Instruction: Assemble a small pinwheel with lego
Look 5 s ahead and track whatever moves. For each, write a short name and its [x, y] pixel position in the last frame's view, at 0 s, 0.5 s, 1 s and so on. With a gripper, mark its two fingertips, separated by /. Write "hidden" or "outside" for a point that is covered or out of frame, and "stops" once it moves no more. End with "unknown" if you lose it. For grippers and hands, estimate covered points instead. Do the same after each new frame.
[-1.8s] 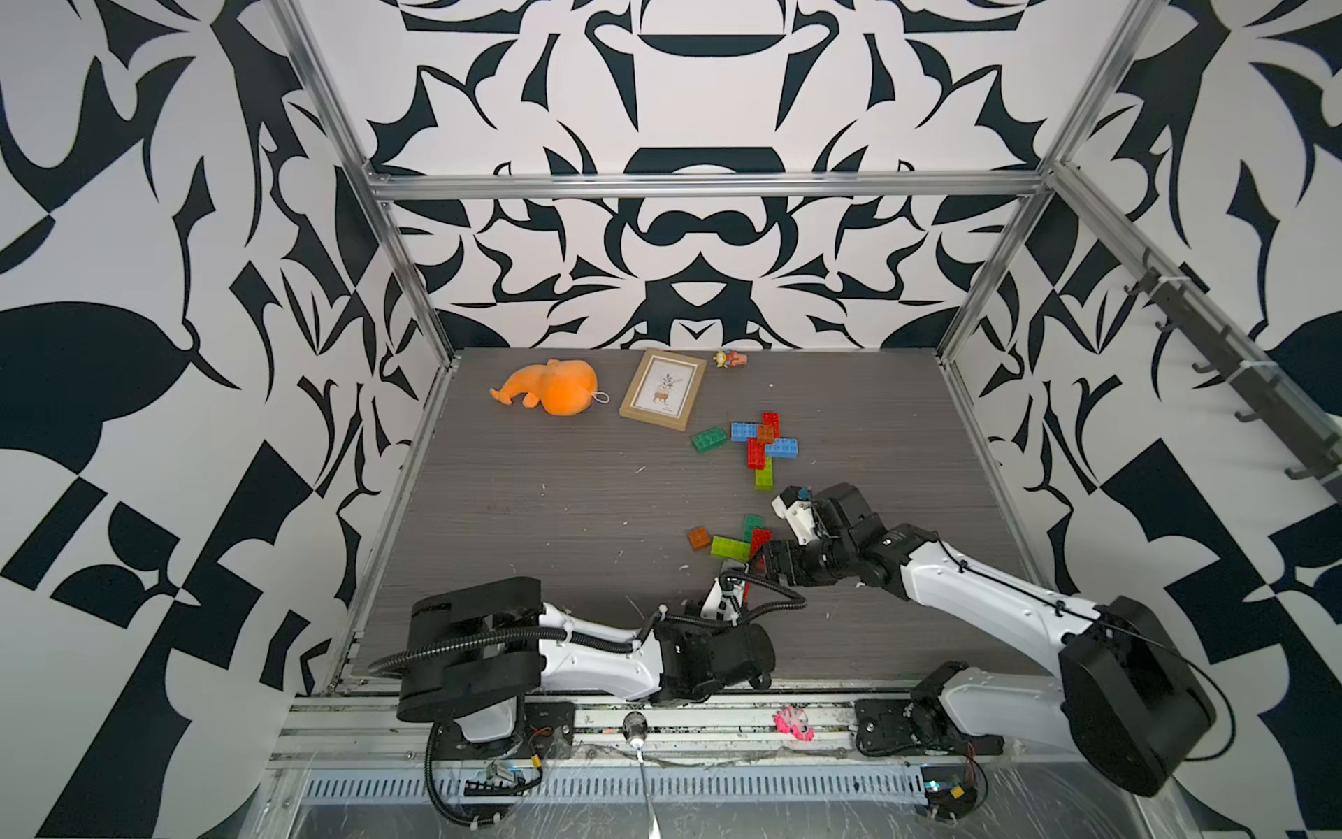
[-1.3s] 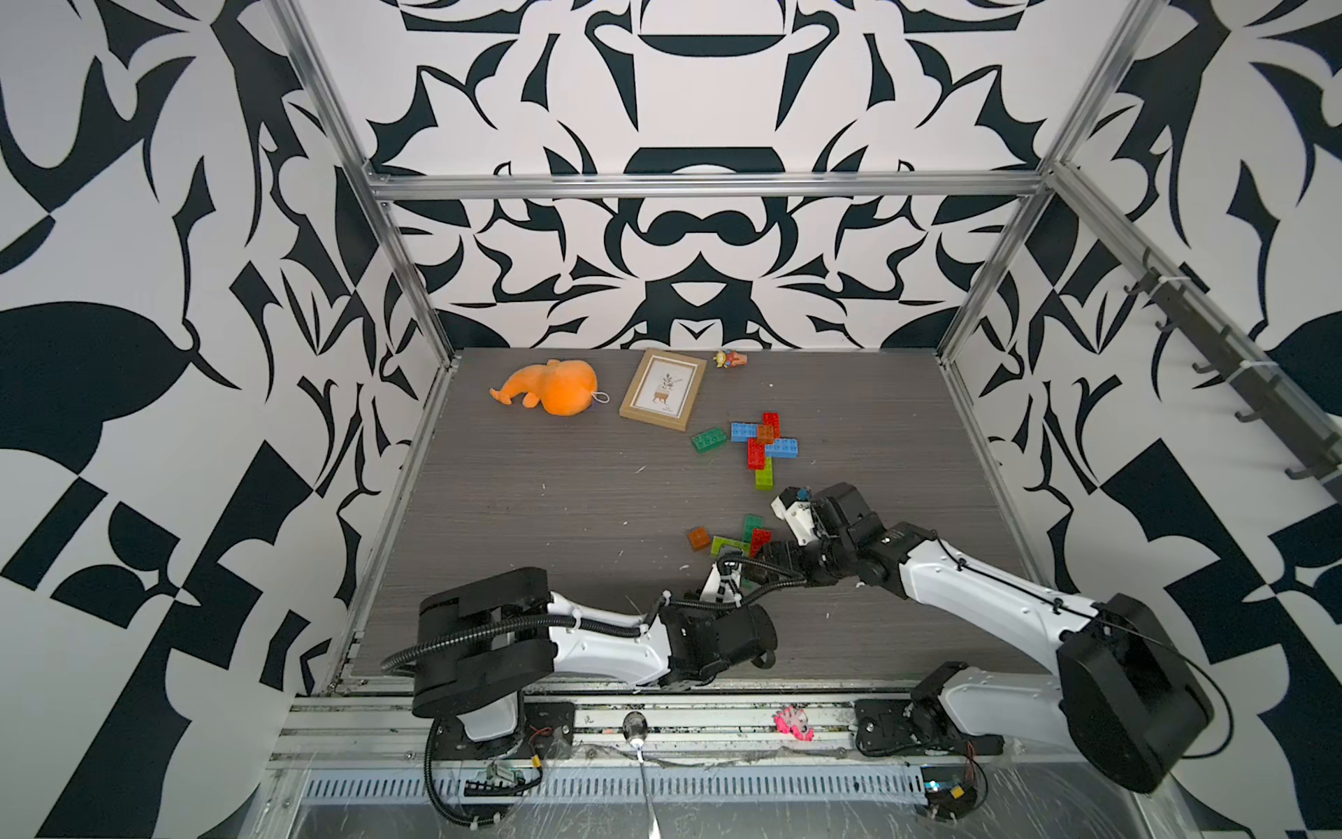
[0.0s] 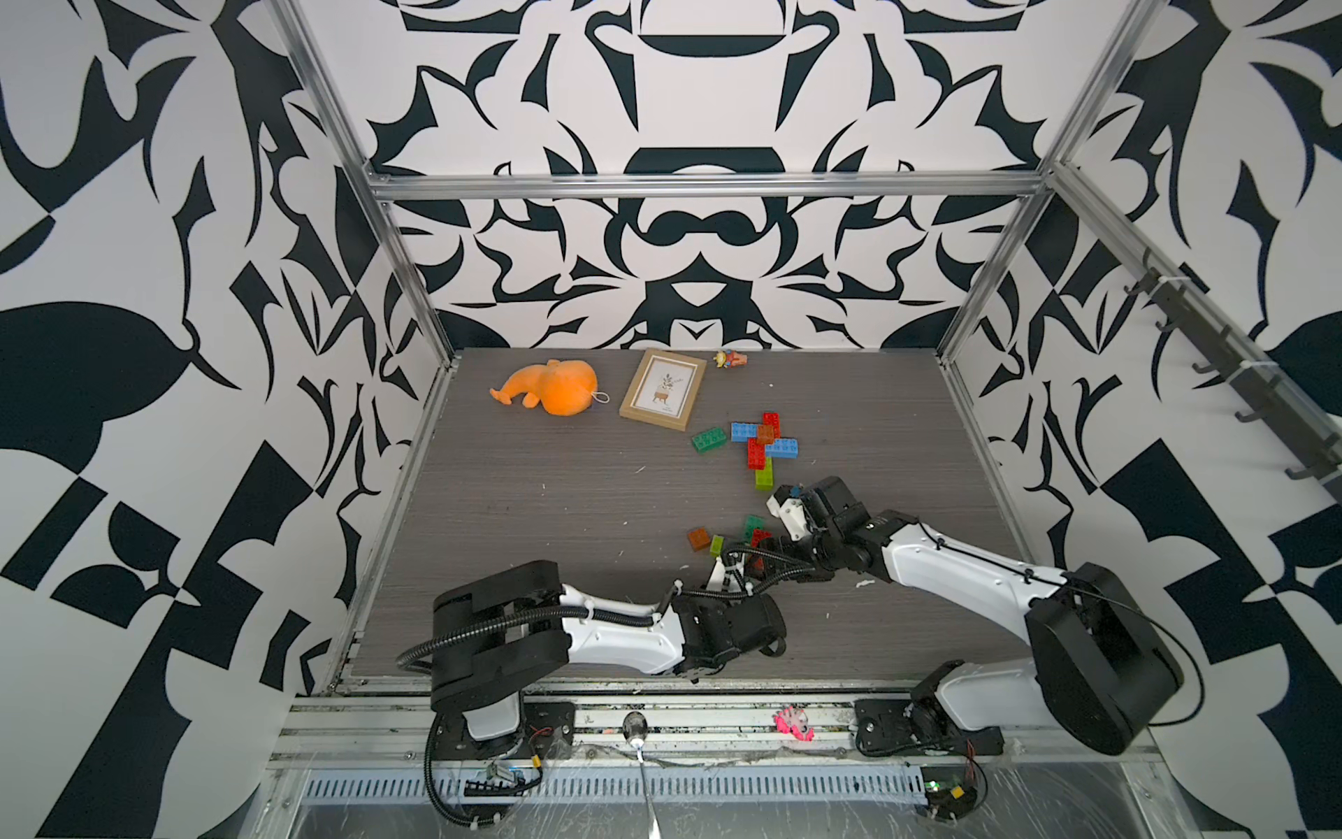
left gripper: [730, 566]/[751, 571] [730, 566]/[751, 571] [731, 565]/[752, 569] [732, 564]/[753, 568] [732, 562]/[753, 566] [725, 560]/[747, 564] [721, 562]/[747, 566] [709, 558]/[722, 581] [697, 548]/[686, 590] [677, 557]/[665, 596] [668, 565]/[653, 605]
right gripper: [753, 545]/[753, 573] [751, 545]/[751, 573] [749, 543]/[750, 571] [747, 541]/[749, 568] [747, 541]/[749, 566] [740, 537]/[742, 562] [740, 535]/[744, 561] [744, 524]/[747, 552] [747, 506]/[751, 535] [693, 456]/[695, 483] [673, 416]/[676, 441]

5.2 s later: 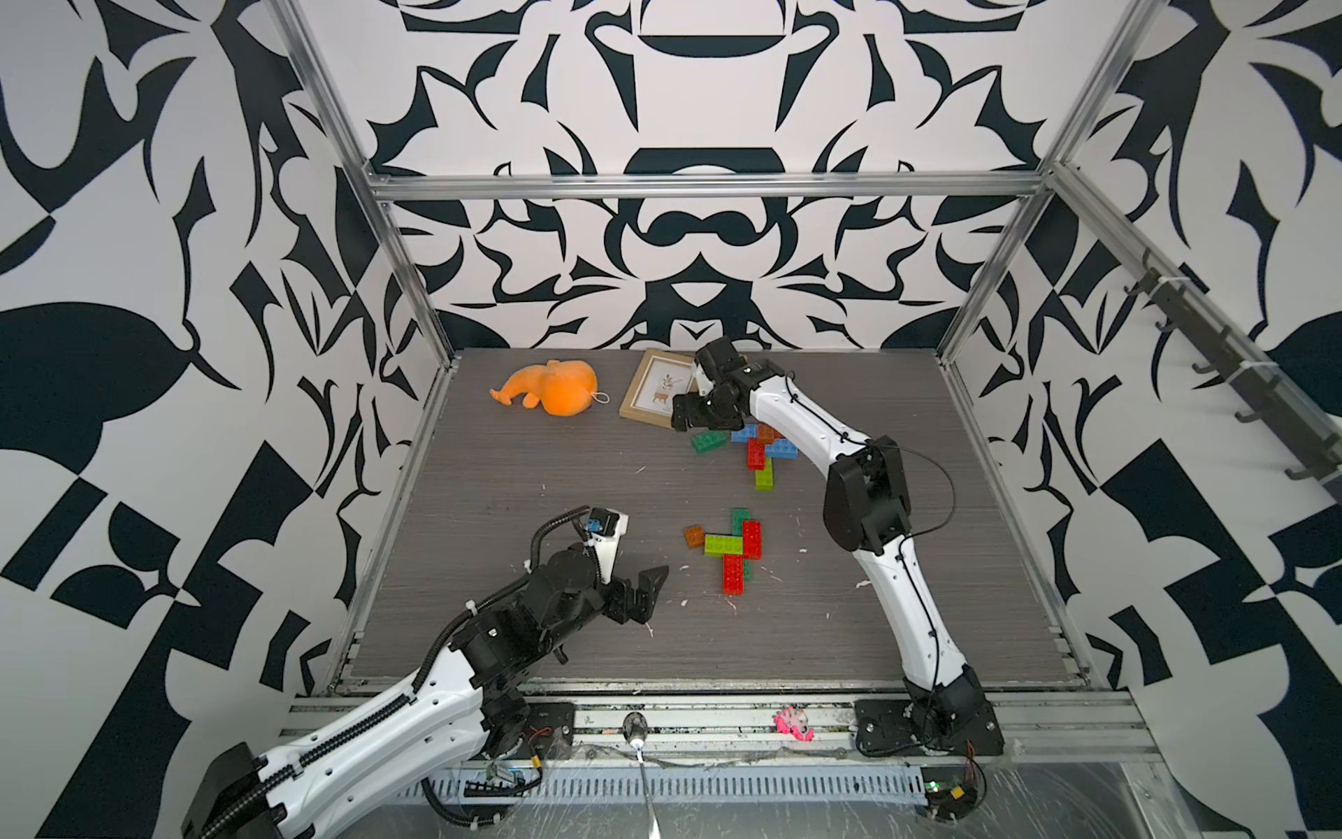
dark green lego brick: [709, 438] [709, 438] [681, 461] [651, 484] [648, 482] [643, 480] [627, 466] hidden hidden hidden hidden
left gripper: [667, 568]/[650, 610] [669, 571]/[650, 612] [658, 562]/[642, 608] [639, 550]/[628, 601] [621, 547]/[615, 597] stops
right gripper: [675, 403]/[677, 428] [690, 407]/[690, 432] [662, 436]/[666, 458] [639, 469]/[648, 490] [653, 479]/[665, 504] [645, 473]/[654, 496] [633, 459]/[642, 482] [608, 468]/[614, 495] [604, 461]/[610, 487] [609, 464]/[617, 489] [616, 471]/[624, 496]

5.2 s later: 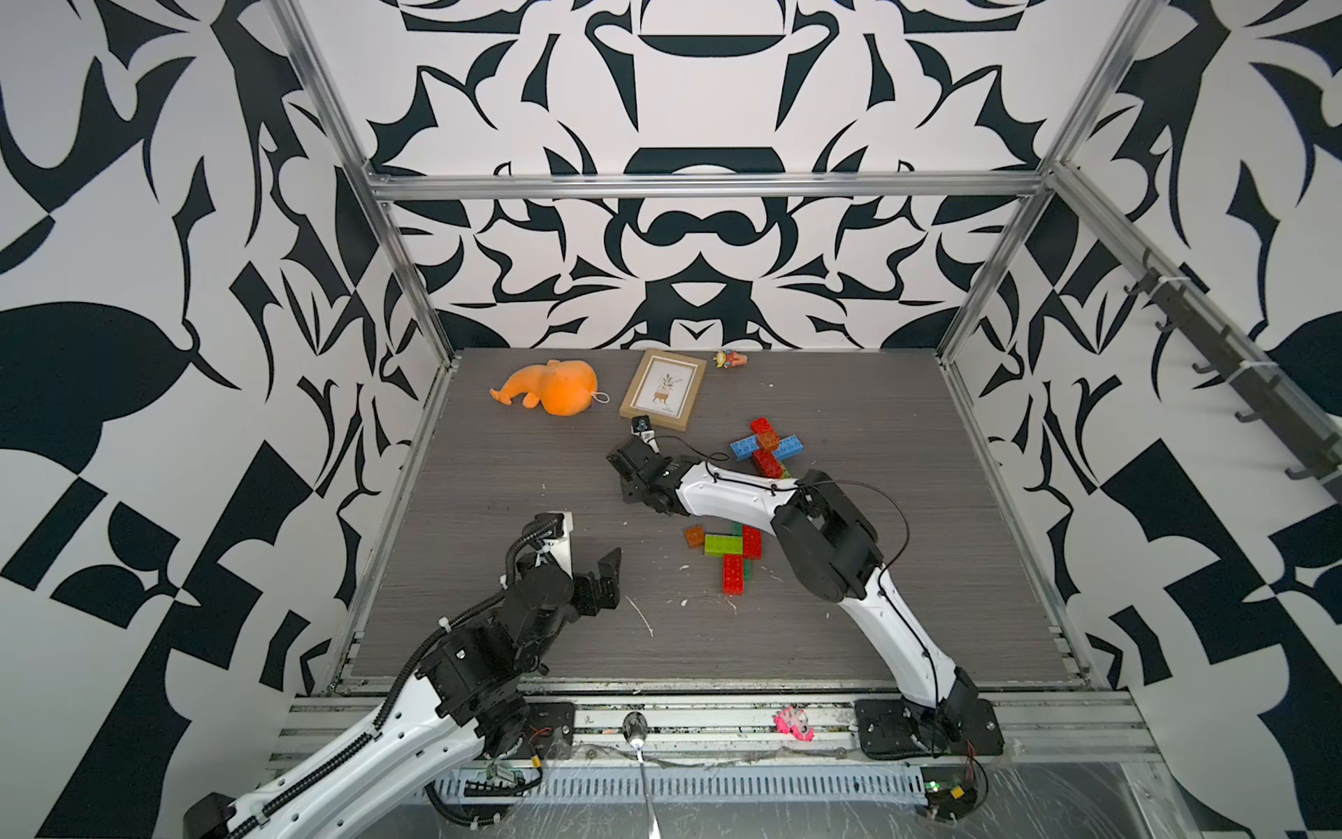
dark green lego brick: hidden hidden hidden [660, 467] [764, 540] [788, 580] [754, 586] [740, 583] [736, 578] [731, 573] [729, 570]
left gripper: [619, 550]/[614, 600] [621, 550]/[617, 600] [622, 550]/[618, 600] [626, 551]/[620, 601] [642, 557]/[630, 606] [652, 569]/[634, 616] [659, 577]/[639, 623] [672, 585]/[649, 626] [687, 593]/[662, 625] [703, 589]/[679, 613] [714, 577]/[692, 600]
right gripper: [619, 474]/[627, 499] [623, 480]/[631, 505] [632, 476]/[642, 503] [660, 486]/[672, 511] [762, 557]/[779, 558] [785, 599]/[803, 588] [754, 607]/[770, 593] [740, 605]/[757, 589] [737, 602]/[754, 585] [732, 596]/[749, 580] [730, 591]/[746, 575]

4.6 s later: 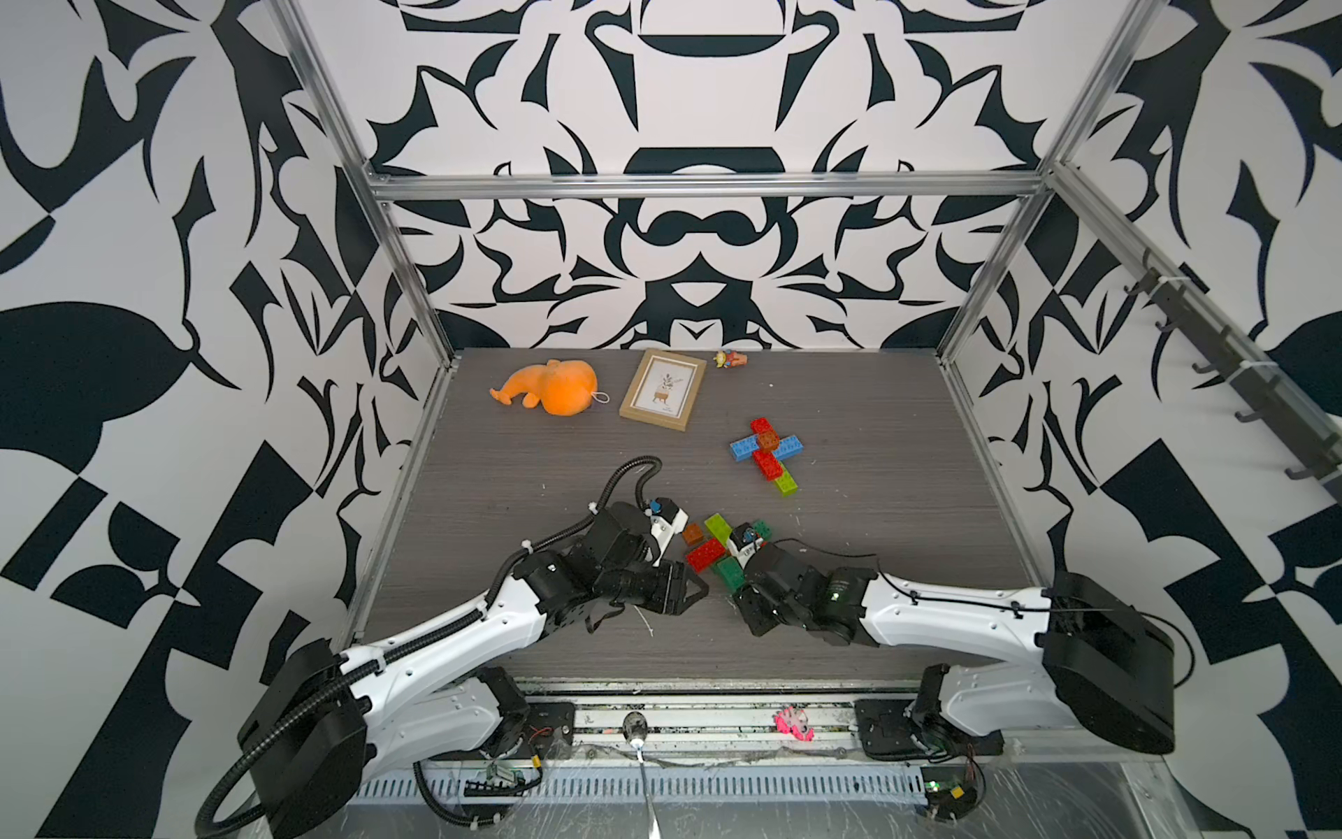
left gripper: [707, 585]/[684, 608] [715, 575]/[694, 598] [717, 564]/[698, 589] [719, 554]/[705, 581] [723, 543]/[712, 571] [727, 534]/[716, 562] [729, 526]/[719, 553] [730, 523]/[719, 550] [729, 520]/[718, 547] [732, 513]/[720, 538] [708, 524]/[688, 554]
right gripper: [732, 596]/[749, 579] [730, 590]/[745, 574] [726, 584]/[743, 568] [722, 578]/[739, 561] [723, 573]/[740, 557] [723, 568]/[740, 551] [722, 561]/[740, 546] [723, 559]/[740, 544] [725, 558]/[742, 544] [737, 555]/[749, 538] [743, 552]/[743, 527]

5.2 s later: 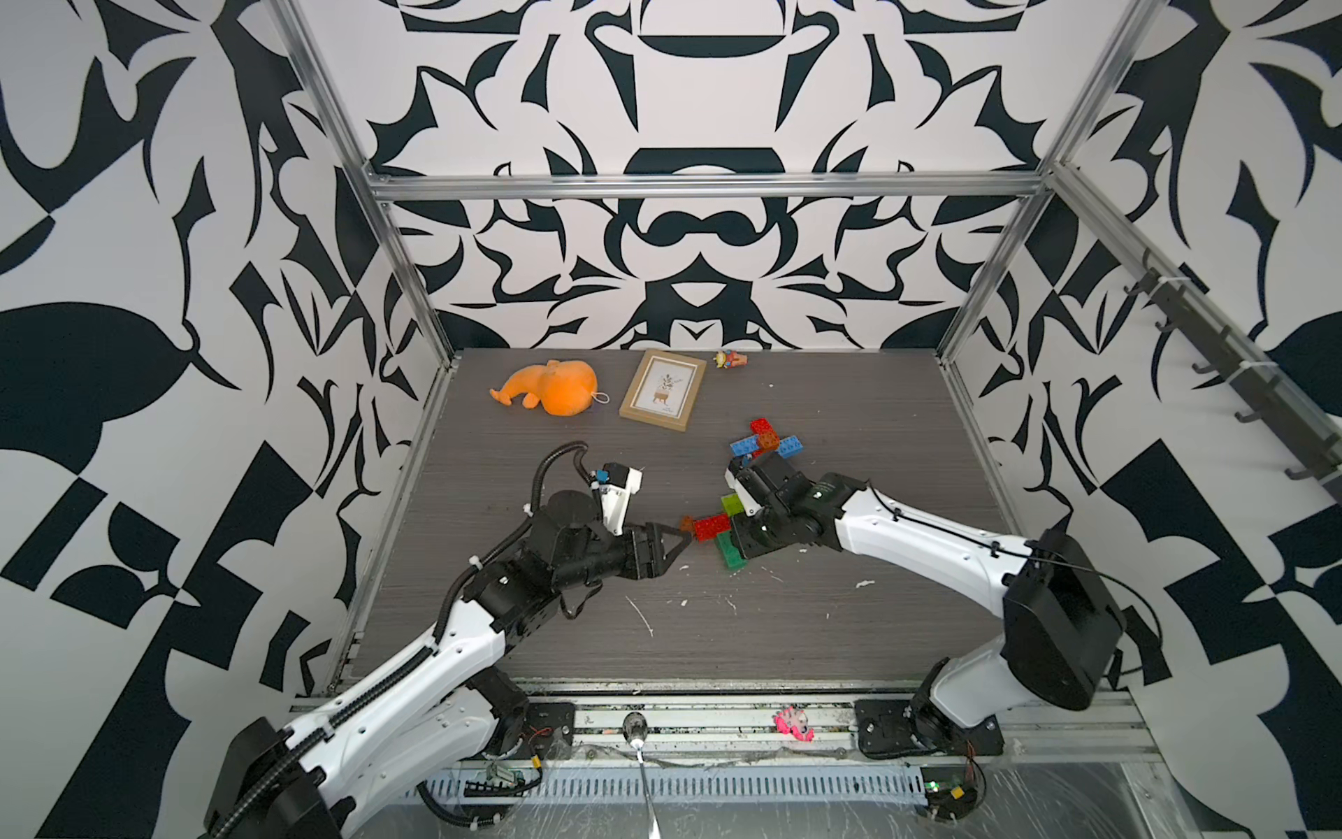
small brown lego brick: [686, 524] [686, 524] [686, 524] [686, 524] [686, 524] [686, 523] [690, 518] hidden hidden hidden [673, 571]
left gripper: [690, 533]/[665, 568] [673, 568]/[648, 604] [675, 567]/[655, 600] [677, 567]/[661, 596] [689, 548]/[674, 577] [695, 532]/[681, 555] [695, 521]/[685, 536] [689, 524]/[679, 540] [685, 537]/[676, 554] [675, 561]/[664, 589] [655, 566]/[641, 611]
right gripper: [740, 552]/[736, 524] [730, 545]/[721, 518] [733, 538]/[724, 511] [737, 530]/[727, 505] [757, 536]/[746, 508] [766, 548]/[753, 521] [770, 550]/[755, 523] [770, 552]/[756, 525] [769, 555]/[756, 529] [747, 570]/[733, 544] [713, 591]/[697, 562]

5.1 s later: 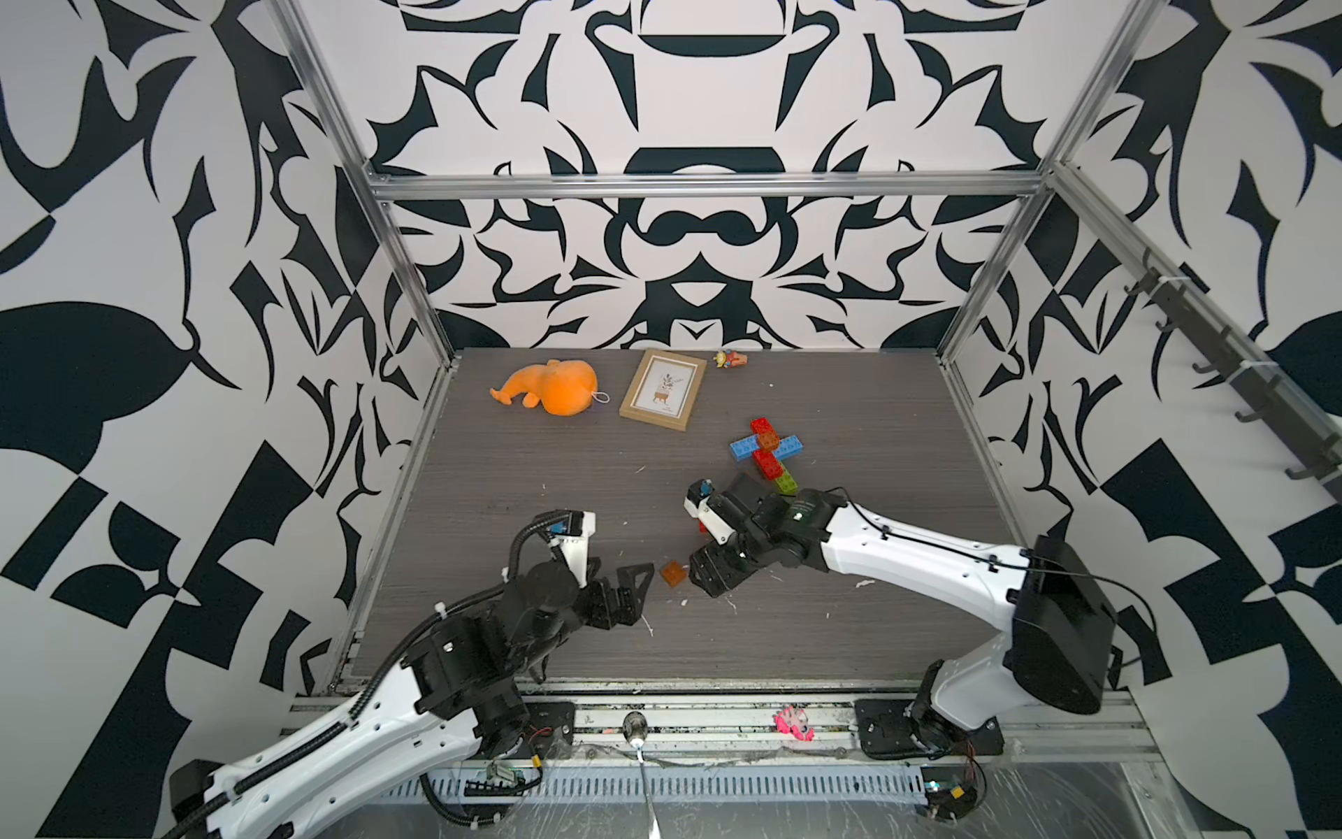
left gripper: [652, 566]/[637, 615] [631, 587]/[614, 635] [631, 585]/[614, 633] [629, 585]/[612, 633] [629, 585]/[612, 633] [629, 585]/[612, 633] [634, 584]/[616, 632] [670, 579]/[648, 624] [706, 573]/[679, 616] [707, 562]/[679, 606] [707, 562]/[679, 606]
right gripper: [709, 594]/[692, 564] [671, 597]/[652, 570] [671, 589]/[652, 564] [669, 587]/[650, 562] [670, 589]/[652, 564] [671, 590]/[652, 565] [675, 588]/[657, 563] [708, 558]/[691, 535] [740, 528]/[725, 507] stops

